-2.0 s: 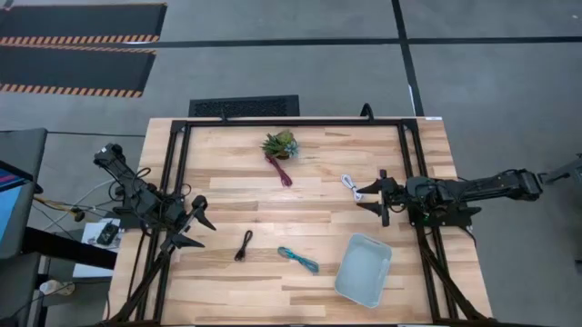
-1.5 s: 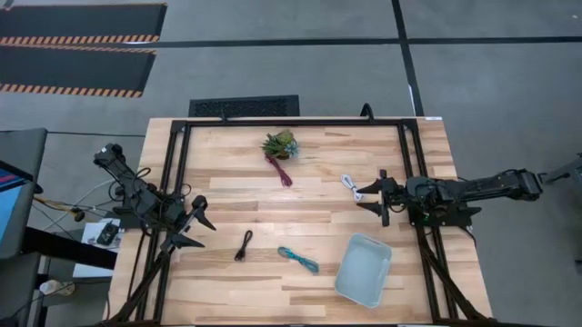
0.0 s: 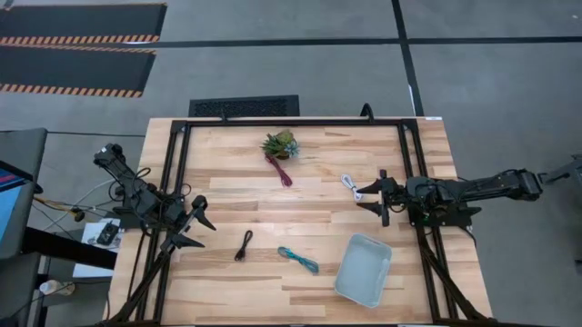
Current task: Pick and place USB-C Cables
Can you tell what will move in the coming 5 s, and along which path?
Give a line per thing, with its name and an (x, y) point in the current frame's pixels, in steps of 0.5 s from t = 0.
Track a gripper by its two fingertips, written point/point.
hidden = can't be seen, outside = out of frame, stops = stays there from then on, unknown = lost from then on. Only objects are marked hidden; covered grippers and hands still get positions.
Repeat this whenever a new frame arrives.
robot's left gripper: (215, 231)/(204, 246) (215, 231)/(204, 247) (215, 231)/(204, 247) (215, 230)/(205, 245) (212, 185)/(208, 195) (213, 182)/(212, 193) (212, 180)/(213, 193) (211, 174)/(211, 181) (216, 183)/(215, 189) (212, 183)/(204, 187) (221, 171)/(225, 186)
robot's right gripper: (356, 203)/(357, 191) (356, 203)/(357, 191) (356, 203)/(357, 191) (356, 203)/(357, 191) (356, 200)/(357, 188) (356, 200)/(357, 188) (356, 193)/(356, 187) (359, 175)/(359, 176) (369, 179)/(363, 176) (383, 170)/(377, 159) (361, 187)/(364, 175)

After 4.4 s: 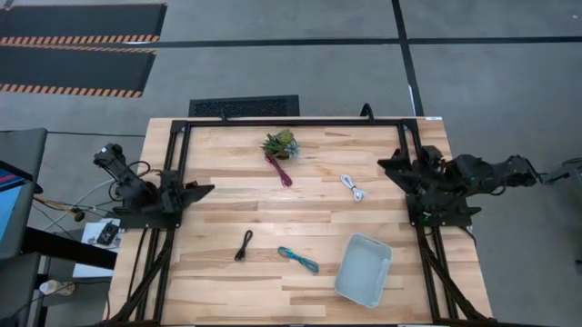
maroon cable: (279, 170) (279, 170) (279, 170) (279, 170) (279, 170) (278, 170) (276, 170) (275, 170) hidden hidden (288, 226)
robot's left gripper: (214, 186)/(207, 189) (213, 171)/(213, 183) (268, 175)/(271, 192) (282, 159)/(278, 174) (285, 170)/(278, 182) (289, 171)/(281, 182) (283, 179)/(280, 183) (283, 179)/(283, 179) (289, 176)/(289, 176) (290, 186)/(290, 186) (293, 206)/(293, 207)
robot's right gripper: (385, 171)/(378, 161) (363, 181)/(365, 169) (358, 202)/(363, 191) (357, 204)/(362, 193) (357, 204)/(362, 193) (356, 204)/(362, 193) (356, 204)/(362, 193) (352, 204)/(357, 193) (347, 202)/(352, 192) (348, 207)/(352, 197) (364, 198)/(361, 183)

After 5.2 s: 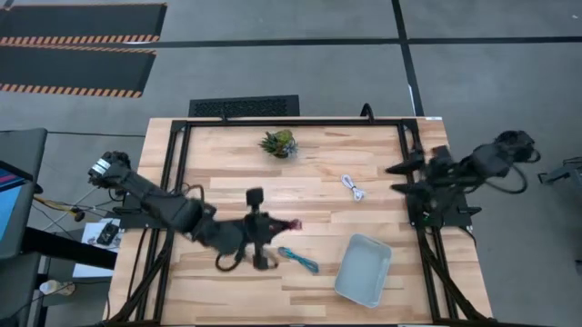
maroon cable: (288, 226) (318, 244) (357, 263) (364, 257) (360, 260) (352, 262) (347, 263) stops
light blue plastic bin: (364, 270) (364, 270) (364, 270) (364, 270) (364, 270) (362, 270) (357, 269) (355, 265) stops
robot's left gripper: (292, 223)/(292, 223) (323, 246)/(323, 247) (362, 263)/(362, 263) (379, 252)/(379, 252) (369, 251)/(369, 251) (360, 249)/(360, 250) (355, 253)/(356, 253) (355, 253)/(356, 254) (356, 251)/(362, 258) (362, 258)/(367, 269) (305, 226)/(310, 242)
robot's right gripper: (390, 186)/(386, 171) (393, 196)/(390, 185) (390, 192)/(388, 181) (390, 192)/(388, 181) (390, 193)/(388, 181) (390, 193)/(388, 182) (390, 193)/(388, 182) (390, 193)/(388, 182) (390, 193)/(388, 182) (390, 195)/(388, 184) (380, 192)/(381, 181)

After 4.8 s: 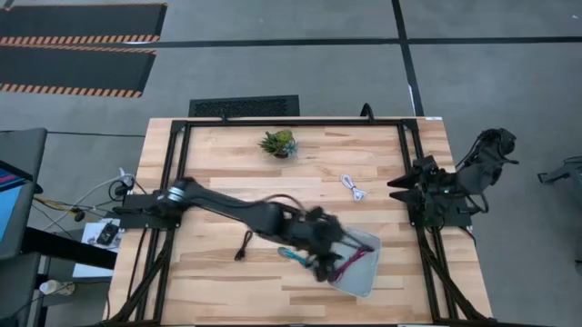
white cable: (352, 187) (352, 187) (352, 187) (352, 187) (352, 187) (352, 187) (352, 187) (353, 187) (355, 187) (353, 178) (357, 208)
robot's left gripper: (338, 243)/(341, 257) (251, 216)/(258, 234) (228, 221)/(235, 237) (233, 237)/(238, 250) (251, 241)/(253, 251) (251, 239)/(254, 249) (252, 239)/(254, 248) (254, 235)/(257, 244) (255, 233)/(257, 242) (255, 229)/(258, 238) (255, 228)/(258, 238)
robot's right gripper: (389, 196)/(387, 185) (370, 176)/(378, 167) (361, 175)/(369, 166) (353, 184)/(360, 174) (353, 187)/(360, 177) (352, 190)/(359, 180) (350, 185)/(358, 176) (351, 193)/(359, 184) (353, 188)/(354, 187) (350, 181)/(350, 181) (355, 205)/(355, 205)

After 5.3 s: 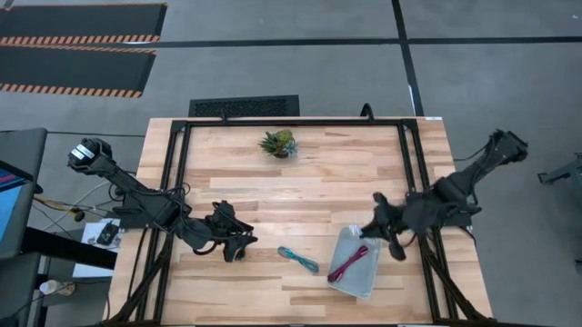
white cable: (360, 233) (358, 256) (353, 267) (354, 274) (355, 275) hidden hidden hidden hidden hidden hidden
robot's right gripper: (360, 237)/(360, 237) (360, 257)/(360, 256) (357, 259)/(357, 259) (361, 268)/(361, 268) (359, 275)/(359, 275) (359, 275)/(359, 274) (359, 274)/(357, 272) (359, 276)/(357, 273) (359, 277)/(357, 274) (360, 279)/(353, 266) (363, 270)/(355, 257)

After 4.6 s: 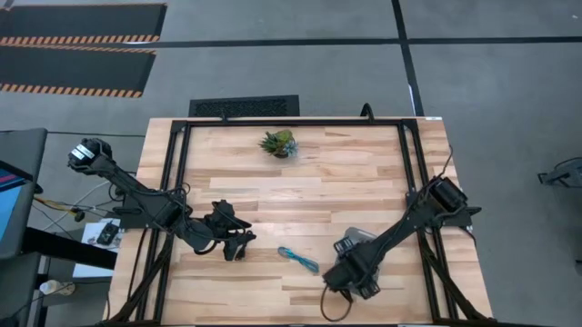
black cable: (244, 246) (244, 246) (244, 246) (247, 244) (250, 241) (254, 239) (296, 219) (335, 217) (356, 242) (356, 251) (353, 255)
robot's left gripper: (252, 226)/(256, 236) (250, 235)/(253, 244) (236, 239)/(244, 243) (240, 244)/(249, 250) (241, 245)/(242, 245) (254, 240)/(255, 241) (304, 214)/(304, 214) (336, 218)/(336, 218) (360, 241)/(360, 242) (358, 257)/(358, 257) (353, 256)/(354, 256)
robot's right gripper: (358, 277)/(351, 264) (366, 268)/(359, 254) (362, 251)/(360, 234) (367, 255)/(365, 237) (363, 264)/(362, 246) (370, 264)/(370, 247) (380, 261)/(381, 247) (384, 260)/(385, 247) stops

